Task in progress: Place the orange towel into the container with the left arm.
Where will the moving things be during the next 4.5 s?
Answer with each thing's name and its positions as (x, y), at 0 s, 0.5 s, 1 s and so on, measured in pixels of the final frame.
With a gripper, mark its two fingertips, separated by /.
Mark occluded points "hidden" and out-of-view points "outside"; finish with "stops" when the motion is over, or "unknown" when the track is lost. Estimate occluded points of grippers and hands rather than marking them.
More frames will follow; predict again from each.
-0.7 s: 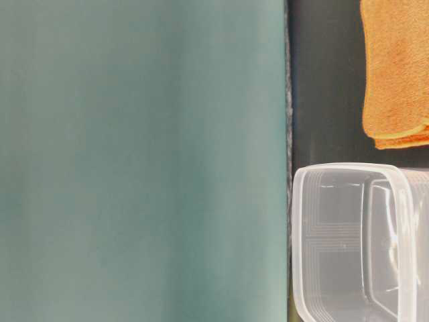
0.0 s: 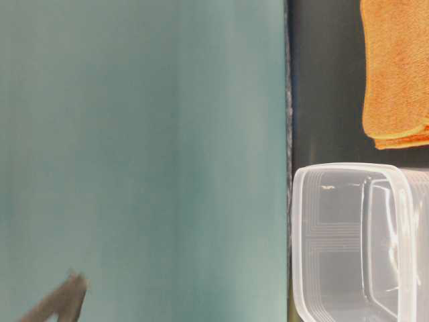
orange towel: (398, 72) (398, 72) (398, 72) (398, 72) (401, 70) (342, 73) (237, 97) (289, 152) (341, 208) (382, 252)
robot gripper: (84, 276)/(75, 274) (196, 175)/(188, 168) (307, 75)/(301, 63) (399, 64)/(399, 49) (428, 71)/(428, 52) (349, 79)/(348, 63) (209, 105)/(204, 96) (234, 167)/(222, 154) (259, 230)/(240, 211) (278, 278)/(254, 256)

